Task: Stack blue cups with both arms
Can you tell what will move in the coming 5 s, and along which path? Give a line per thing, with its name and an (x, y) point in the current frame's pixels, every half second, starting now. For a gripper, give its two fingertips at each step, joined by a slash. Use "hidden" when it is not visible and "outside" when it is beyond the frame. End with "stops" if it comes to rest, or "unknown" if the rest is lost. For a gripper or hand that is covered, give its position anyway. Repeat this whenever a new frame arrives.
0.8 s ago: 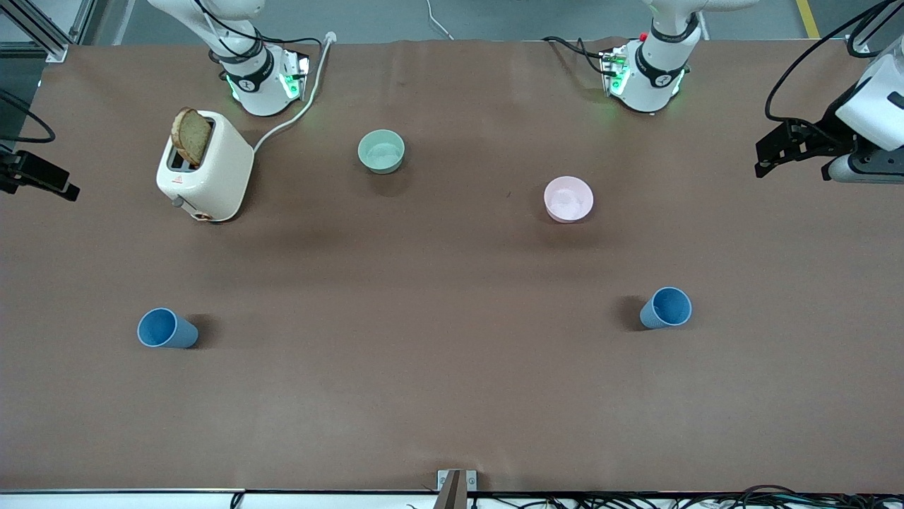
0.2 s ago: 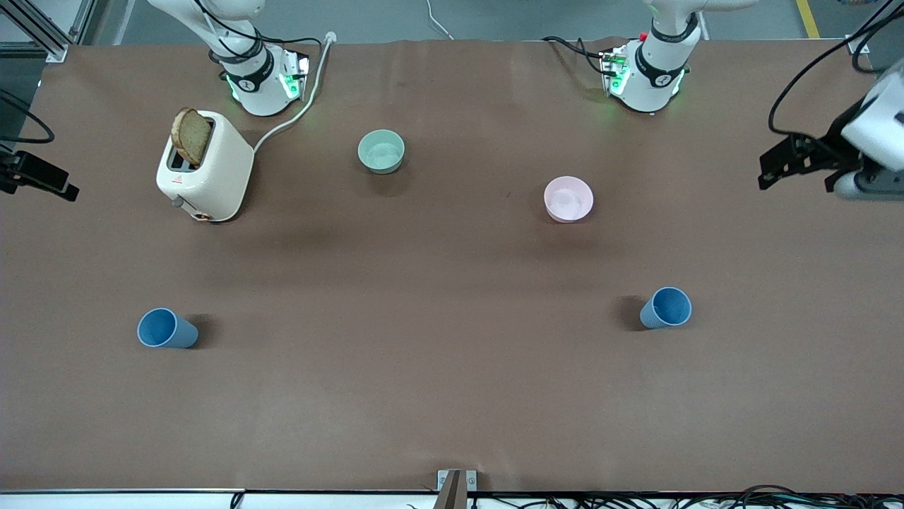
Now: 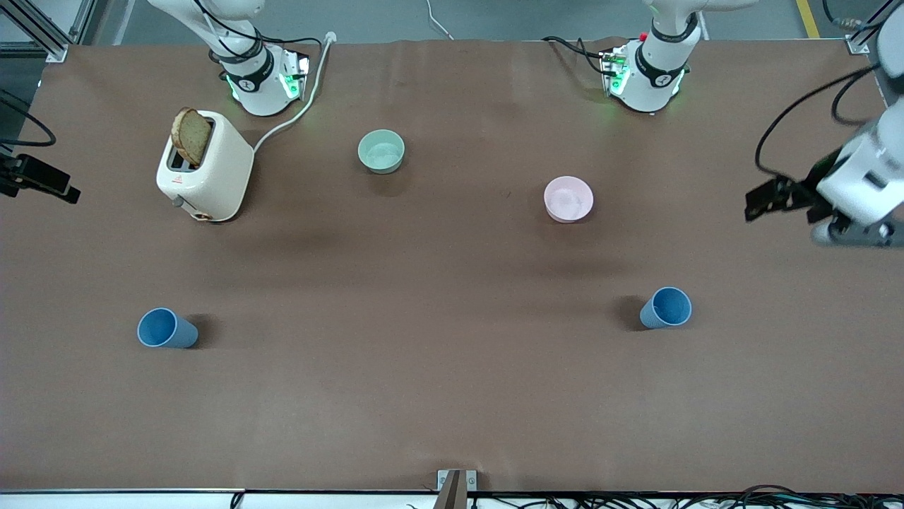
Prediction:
blue cup: (167, 329) (167, 329) (167, 329) (167, 329) (167, 329) (161, 330) (162, 325) (212, 296) (305, 252) (428, 229) (456, 244)
blue cup: (665, 308) (665, 308) (665, 308) (665, 308) (642, 310) (568, 299) (468, 271) (451, 266) stops
robot's left gripper: (748, 218)/(805, 220) (705, 293)/(751, 291) (677, 310)/(717, 308) (670, 305)/(696, 304) (670, 306)/(672, 305) (583, 301)/(585, 301) (465, 257)/(467, 256) (458, 260)/(465, 255) (465, 258)/(497, 236) (580, 241)/(623, 210) (744, 238)/(804, 216)
robot's right gripper: (20, 192)/(75, 198) (30, 266)/(81, 267) (90, 322)/(131, 323) (115, 328)/(155, 327) (130, 332)/(161, 331) (145, 334)/(148, 334) (124, 332)/(127, 332) (196, 299)/(198, 299) (285, 245)/(288, 246) (412, 229)/(414, 229) (442, 244)/(444, 244)

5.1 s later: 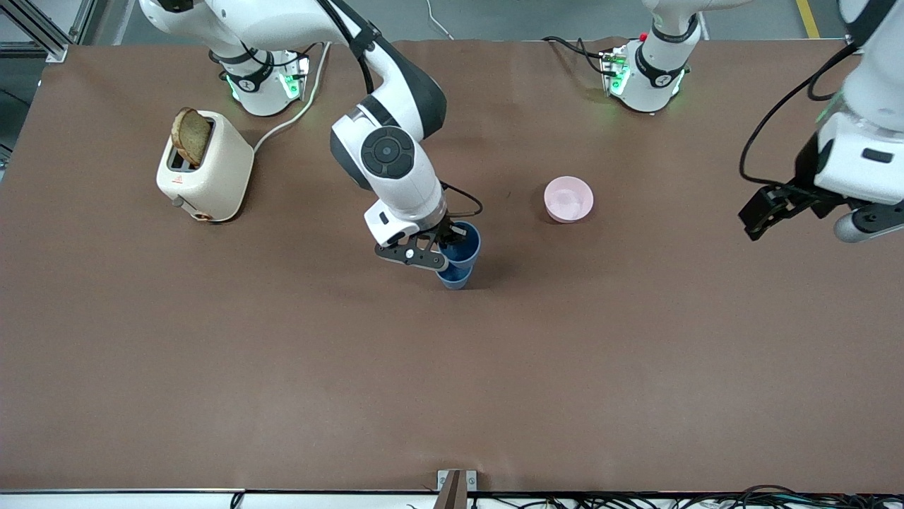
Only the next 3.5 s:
robot's left gripper: (752, 235)/(813, 214) (809, 193)/(878, 186) (780, 158)/(844, 155) (761, 178)/(822, 177) stops
robot's right gripper: (442, 243)/(444, 244) (442, 243)/(444, 243) (438, 246)/(440, 246) (433, 246)/(445, 248) (397, 255)/(440, 262) (193, 236)/(244, 253) (55, 209)/(110, 221) (28, 194)/(84, 201)

